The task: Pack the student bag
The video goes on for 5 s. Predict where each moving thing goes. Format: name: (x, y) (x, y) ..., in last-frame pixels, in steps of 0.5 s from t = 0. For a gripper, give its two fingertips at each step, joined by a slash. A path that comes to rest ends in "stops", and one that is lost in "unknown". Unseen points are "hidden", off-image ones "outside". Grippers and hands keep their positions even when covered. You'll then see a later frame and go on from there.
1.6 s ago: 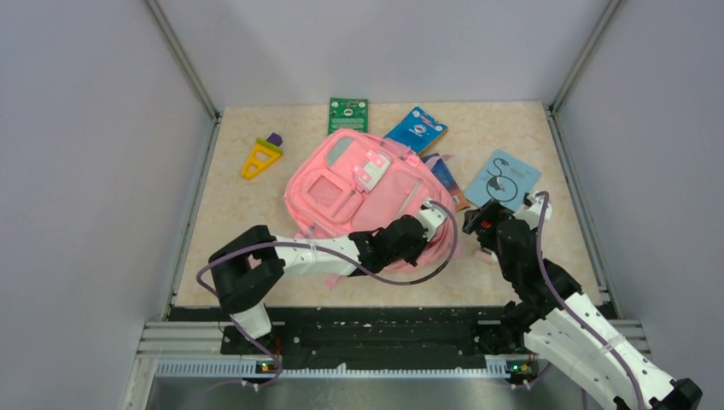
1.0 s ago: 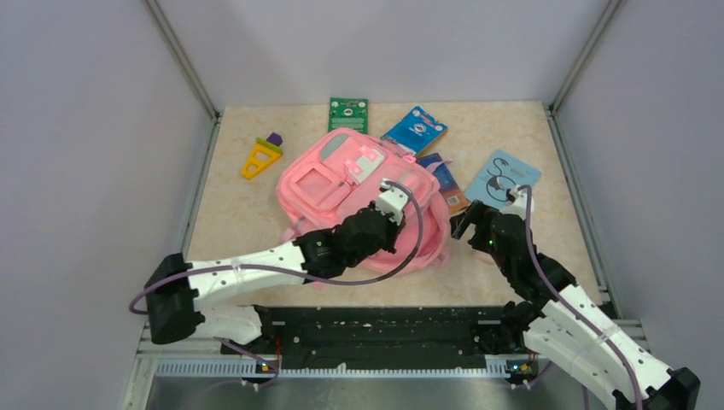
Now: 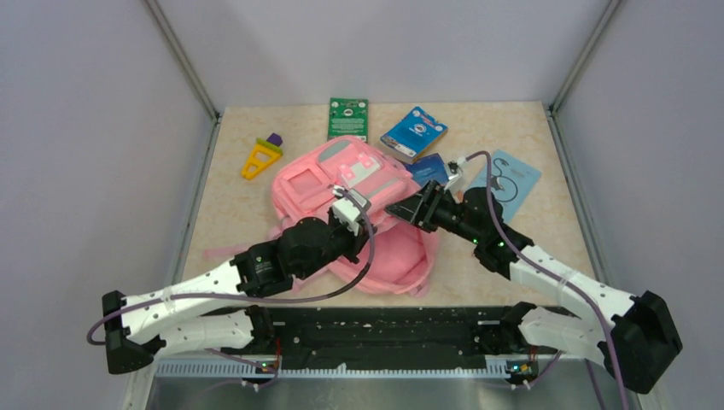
pink backpack: (355, 214) (350, 215) (344, 217) (314, 221) (282, 219) (278, 206) (270, 207) stops
robot's left gripper: (375, 228)/(375, 228) (364, 222)/(389, 243) (375, 226)/(376, 226) (339, 230)/(339, 231) (306, 217)/(306, 217) (305, 193)/(305, 193) (288, 196)/(288, 196) stops
robot's right gripper: (386, 207)/(395, 212) (384, 213)/(384, 213) (386, 207)/(386, 208) (340, 210)/(341, 210) (310, 200)/(315, 199) (373, 171)/(397, 171) (426, 146)/(448, 155) (426, 135)/(440, 148) (419, 130)/(427, 146) (419, 135)/(420, 138) (421, 134)/(422, 137)

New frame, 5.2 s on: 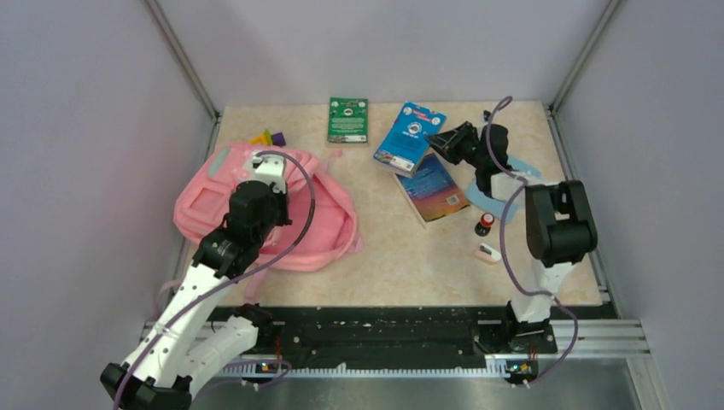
pink backpack: (266, 207) (267, 208) (269, 209) (270, 211) (270, 211) (270, 211) (271, 211) (277, 212) (279, 208) (292, 213) (293, 213)
bright blue book: (409, 138) (378, 188) (335, 232) (332, 241) (328, 246) (321, 249) (314, 250) (306, 242) (297, 220) hidden hidden
robot's left gripper: (286, 198)/(286, 198) (290, 200)/(290, 200) (291, 201)/(291, 201) (292, 202)/(293, 202) (293, 202)/(294, 202) (293, 202)/(294, 202) (293, 204)/(294, 204) (294, 204)/(295, 204) (296, 202)/(297, 202) (304, 201)/(304, 202) (303, 201)/(304, 201)
robot's right gripper: (426, 139)/(427, 142) (398, 181)/(400, 183) (353, 222)/(356, 222) (346, 230)/(349, 230) (338, 236)/(345, 238) (324, 238)/(335, 240) (321, 241)/(323, 242) (310, 230)/(311, 232) (304, 198)/(306, 200) (301, 187)/(304, 189) (295, 189)/(302, 194)

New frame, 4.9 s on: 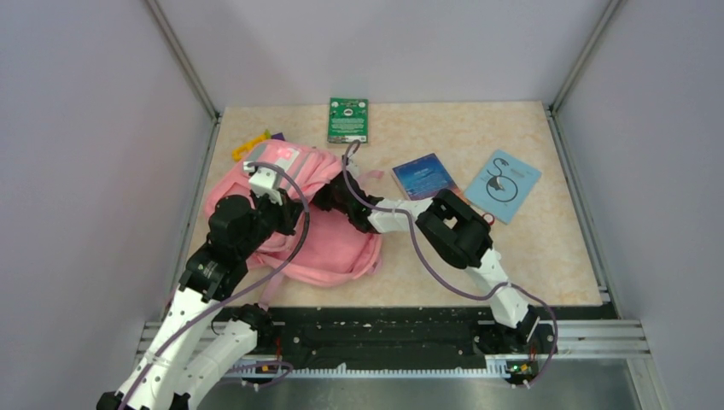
pink backpack: (293, 213) (292, 213) (280, 209) (264, 206) stops
dark blue and orange book: (431, 188) (431, 188) (431, 188) (431, 188) (431, 188) (425, 191) (403, 205) (387, 216) stops
robot's left gripper: (304, 201)/(304, 201) (299, 199)/(299, 199) (287, 193)/(287, 193) (273, 194)/(274, 194) (277, 187)/(310, 187) (352, 186)/(380, 184) (361, 205)/(386, 197) (359, 218)/(382, 209) (366, 220)/(384, 211) (367, 216)/(383, 208) (372, 213)/(376, 210)
robot's right gripper: (296, 191)/(300, 194) (300, 193)/(317, 202) (315, 211)/(338, 206) (389, 188)/(416, 179) (437, 173)/(462, 172) (424, 182)/(444, 182) (396, 214)/(413, 215) (396, 213)/(414, 216) (397, 212)/(414, 215) (394, 210)/(411, 213) (389, 209)/(406, 211)

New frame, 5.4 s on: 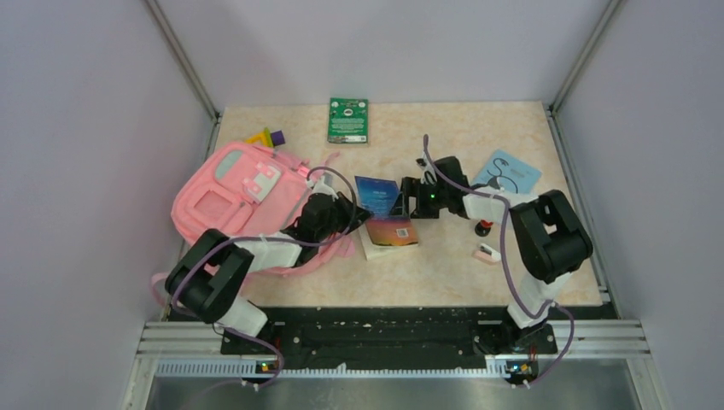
dark blue and orange book: (386, 214) (367, 208) (361, 214) (354, 220) (361, 216) (388, 198) (403, 193) (407, 198) (407, 203) (399, 206) (357, 214)
robot's left gripper: (372, 213)/(372, 213) (357, 201)/(357, 201) (352, 204)/(352, 204) (345, 212)/(345, 212) (329, 230)/(329, 230) (308, 224)/(328, 220) (304, 236)/(325, 236) (303, 233)/(318, 234) (310, 235)/(322, 238) (311, 223)/(311, 223) (295, 194)/(295, 194)
robot's right gripper: (390, 214)/(410, 216) (402, 193)/(417, 191) (388, 217)/(397, 218) (374, 233)/(383, 235) (361, 241)/(367, 243) (378, 226)/(381, 226) (414, 215)/(419, 214) (414, 218)/(419, 218) (414, 223)/(419, 223) (410, 226)/(415, 226) (361, 238)/(365, 238)

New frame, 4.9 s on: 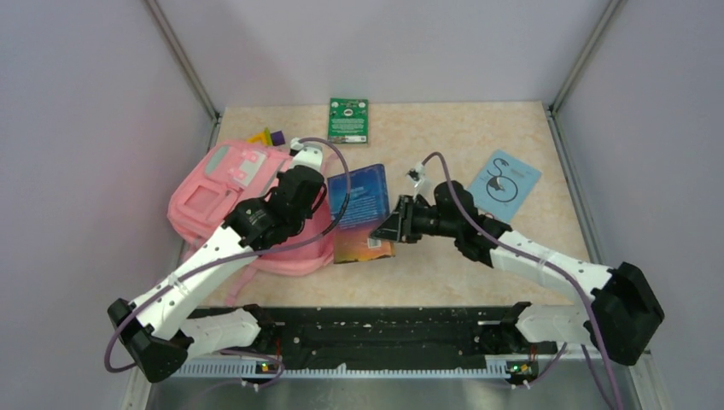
dark blue and orange book: (360, 214) (336, 210) (313, 206) (289, 202) (284, 203) (280, 202) hidden hidden hidden hidden hidden
robot's left gripper: (296, 195)/(296, 195) (289, 190)/(289, 190) (292, 190)/(292, 190) (290, 188)/(290, 188) (289, 185)/(289, 185) (291, 186)/(291, 186) (296, 186)/(296, 186) (297, 184)/(297, 184) (295, 185)/(295, 185) (292, 190)/(319, 196) (320, 170)/(351, 170)
robot's right gripper: (371, 234)/(374, 234) (338, 247)/(342, 249) (300, 210)/(303, 213) (283, 206)/(285, 209) (277, 204)/(278, 206) (286, 220)/(289, 222) (264, 210)/(268, 211) (260, 211)/(268, 213) (276, 222)/(291, 221) (320, 224)/(338, 218) (374, 186)/(396, 184)

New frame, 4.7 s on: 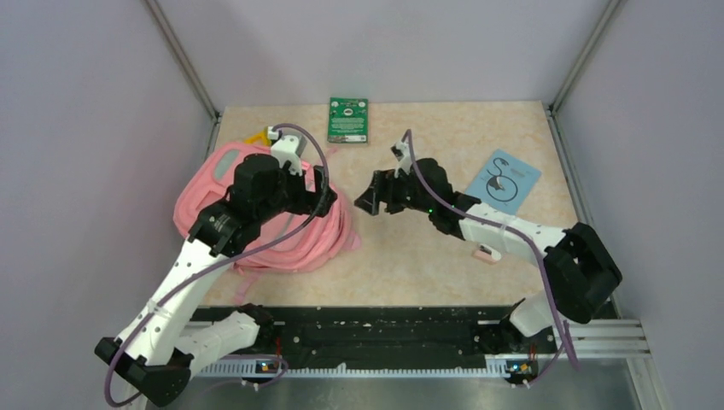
green book: (348, 120) (348, 120) (348, 120) (349, 120) (357, 127) (388, 180) (403, 211) (404, 213) (405, 213) (403, 210) (400, 205)
robot's left gripper: (303, 188)/(335, 195) (321, 153)/(348, 147) (314, 137)/(334, 126) (328, 137)/(344, 127) (337, 144)/(345, 140) (370, 199)/(378, 198) (374, 221)/(389, 218) (375, 223)/(394, 217) (382, 223)/(398, 217) (383, 219)/(397, 212) (387, 215)/(394, 211)
robot's right gripper: (356, 203)/(376, 198) (372, 164)/(392, 165) (359, 149)/(376, 152) (353, 140)/(367, 144) (361, 147)/(373, 149) (398, 213)/(410, 214) (412, 216)/(433, 217) (413, 226)/(434, 227) (409, 228)/(428, 230) (408, 224)/(426, 226) (405, 219)/(422, 221)

